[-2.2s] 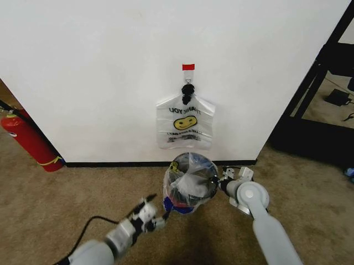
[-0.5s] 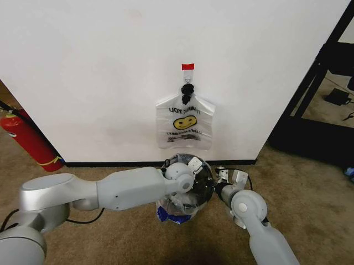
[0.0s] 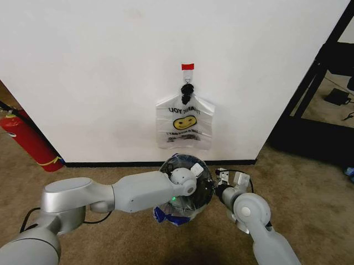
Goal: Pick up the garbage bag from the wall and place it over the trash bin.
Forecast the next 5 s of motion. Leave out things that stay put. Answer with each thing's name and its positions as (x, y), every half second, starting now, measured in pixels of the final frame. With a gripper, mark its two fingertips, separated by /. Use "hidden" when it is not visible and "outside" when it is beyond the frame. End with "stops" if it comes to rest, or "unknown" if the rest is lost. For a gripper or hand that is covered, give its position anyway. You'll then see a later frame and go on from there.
small round trash bin: (185, 187) (184, 188) (187, 186) (186, 185) (185, 187) (190, 182) (195, 177) (199, 173) stops
translucent smiley garbage bag with blue handles: (184, 189) (182, 190) (185, 187) (184, 187) (183, 188) (187, 183) (192, 178) (197, 173) (198, 174) (197, 176) (197, 176)
robot's left gripper: (190, 183)/(190, 183) (189, 186)/(189, 186) (196, 180)/(196, 180) (183, 188)/(183, 188) (186, 187)/(186, 187) (197, 184)/(197, 184) (182, 154)/(182, 154) (158, 169)/(169, 169) (162, 188)/(180, 184) (171, 191)/(192, 199) (170, 194)/(187, 200)
robot's right gripper: (205, 178)/(205, 178) (205, 180)/(204, 180) (207, 178)/(207, 178) (206, 176)/(206, 176) (205, 179)/(205, 179) (208, 180)/(208, 180) (215, 174)/(215, 174) (222, 171)/(222, 171) (223, 175)/(223, 175) stops

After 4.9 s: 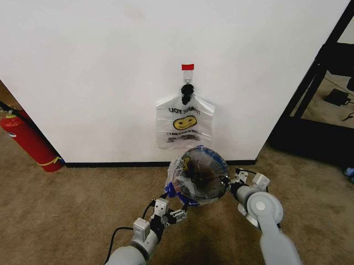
small round trash bin: (199, 175) (197, 176) (197, 174) (196, 175) (195, 176) (194, 180) (193, 183) (187, 190) (180, 194) stops
translucent smiley garbage bag with blue handles: (197, 176) (195, 177) (196, 176) (196, 176) (195, 177) (194, 180) (192, 184) (186, 190) (180, 193) stops
robot's left gripper: (169, 194)/(187, 201) (175, 195)/(183, 198) (179, 199)/(179, 199) (181, 201)/(181, 201) (178, 199)/(178, 199) (175, 201)/(182, 204) (164, 198)/(183, 207) (150, 177)/(172, 179) (155, 184)/(176, 187) (141, 173)/(163, 174) (115, 175)/(139, 175)
robot's right gripper: (221, 176)/(221, 176) (220, 176)/(220, 176) (219, 175)/(219, 175) (216, 174)/(216, 174) (213, 178)/(213, 178) (215, 178)/(215, 178) (214, 178)/(214, 178) (206, 191)/(206, 191) (207, 191)/(201, 186) (233, 177)/(216, 169) (272, 172)/(244, 171)

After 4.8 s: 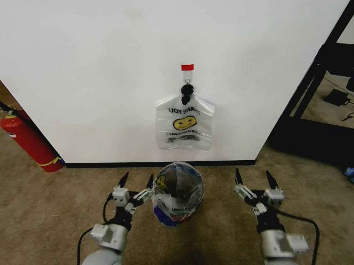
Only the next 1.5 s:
robot's left gripper: (129, 173)/(151, 175) (98, 174)/(124, 174) stops
robot's right gripper: (265, 171)/(239, 170) (273, 173)/(244, 172) (273, 176)/(244, 175) (273, 176)/(244, 175)

